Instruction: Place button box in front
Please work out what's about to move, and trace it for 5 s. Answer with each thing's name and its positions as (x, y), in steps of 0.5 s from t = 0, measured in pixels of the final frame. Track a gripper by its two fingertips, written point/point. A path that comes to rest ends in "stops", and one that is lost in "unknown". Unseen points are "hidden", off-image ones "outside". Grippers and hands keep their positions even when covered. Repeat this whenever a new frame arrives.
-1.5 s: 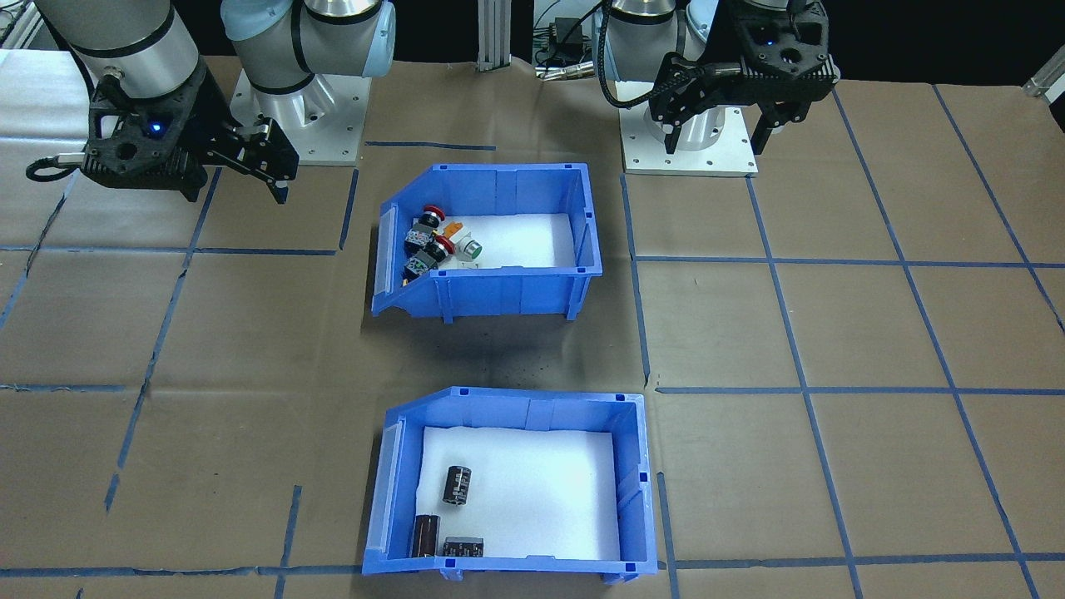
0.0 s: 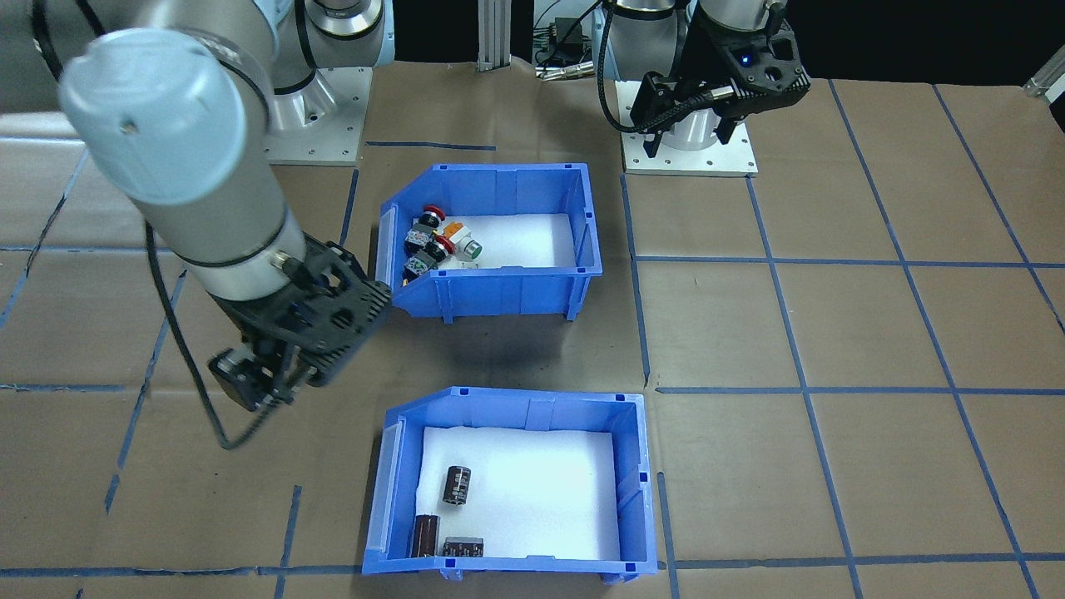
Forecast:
blue bin with push buttons: (489, 241) (489, 241) (489, 241) (489, 241) (489, 241) (490, 241) (525, 253) (550, 291) (558, 377) (553, 434) (529, 448)
blue bin with black capacitors: (513, 483) (513, 483) (513, 483) (514, 486) (516, 492) (517, 498) (422, 522) (321, 532) (208, 517) (142, 492) (145, 454)
left gripper: (266, 406)/(323, 379) (505, 469)/(515, 418) (540, 461)/(543, 412) (548, 451)/(550, 411) (553, 449)/(553, 422) (556, 446)/(557, 433) (463, 476)/(465, 463) (352, 489)/(356, 476) (212, 469)/(216, 456) (130, 441)/(135, 428) (135, 399)/(139, 388)
right gripper: (651, 156)/(726, 141) (582, 158)/(628, 134) (553, 163)/(575, 138) (535, 171)/(544, 149) (525, 180)/(530, 163) (514, 190)/(516, 178) (525, 203)/(527, 192) (541, 238)/(542, 228) (564, 315)/(564, 304) (572, 363)/(575, 348) (558, 368)/(571, 345)

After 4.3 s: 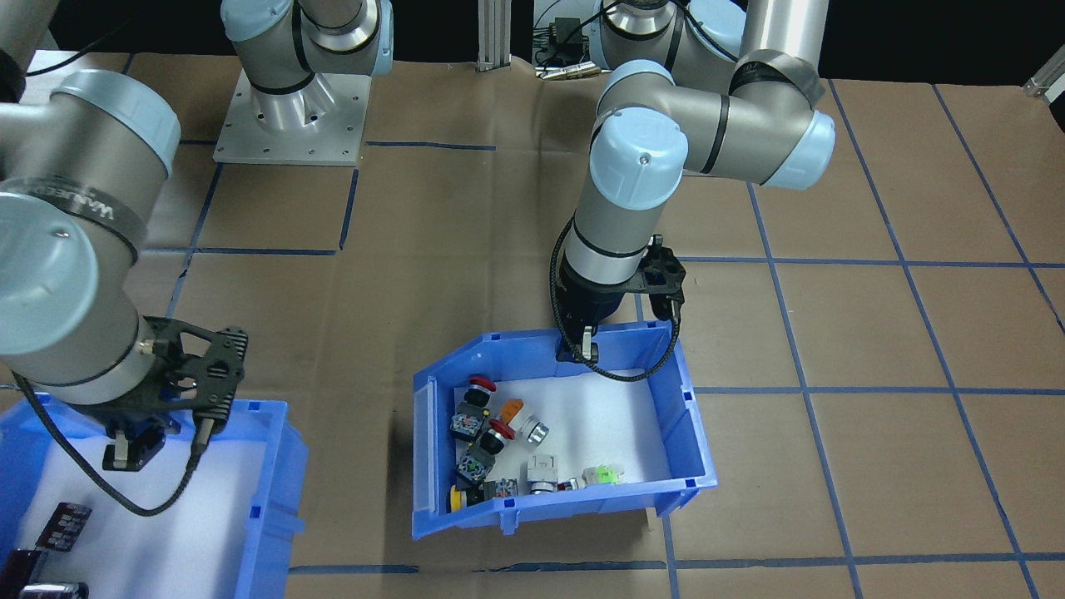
blue bin with push buttons: (562, 428) (539, 442) (515, 457) (492, 472) stops
blue bin with black capacitors: (141, 507) (144, 469) (146, 431) (148, 393) (168, 337) (200, 306) (271, 280) (363, 261) (407, 255) (434, 253) (438, 258)
left gripper: (128, 458)/(133, 444) (133, 416)/(137, 404) (138, 375)/(142, 364) (143, 333)/(146, 323) (164, 278)/(168, 270) (200, 246)/(204, 238) (284, 222)/(287, 214) (389, 208)/(391, 200) (432, 204)/(434, 196) (458, 204)/(461, 191) (460, 211)/(463, 186)
right gripper: (577, 361)/(577, 349) (564, 366)/(573, 346) (550, 371)/(568, 343) (536, 376)/(563, 340) (583, 290)/(652, 265) (624, 247)/(706, 237) (668, 211)/(755, 215) (702, 187)/(791, 199) (705, 190)/(794, 201) stops

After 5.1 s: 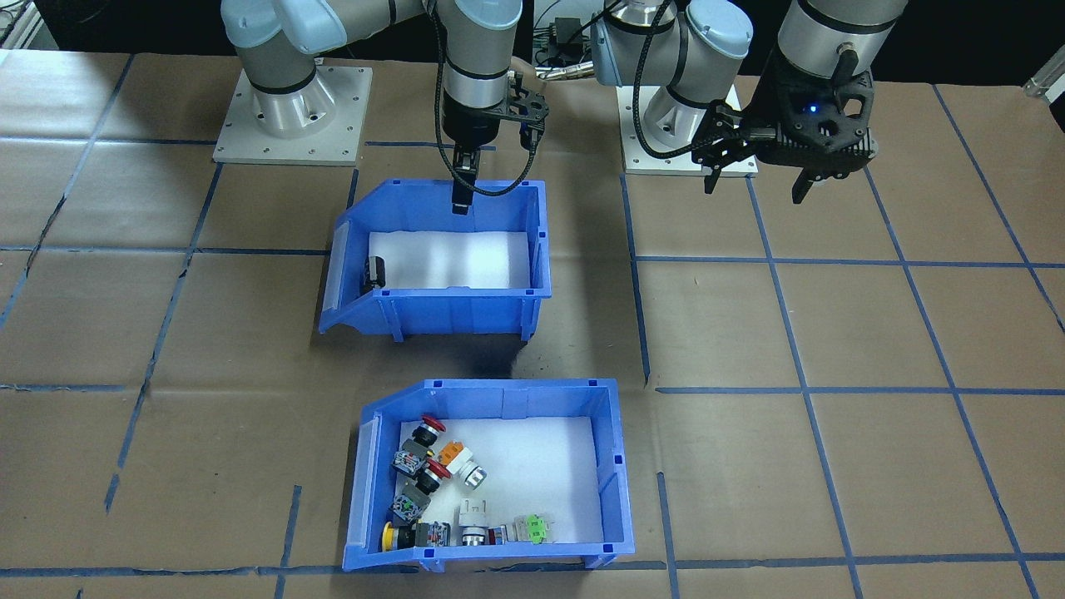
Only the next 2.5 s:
left gripper: (461, 213)/(464, 185) (408, 214)/(428, 183) (354, 215)/(392, 187) (297, 217)/(355, 202) (240, 218)/(318, 217) (200, 220)/(291, 228)

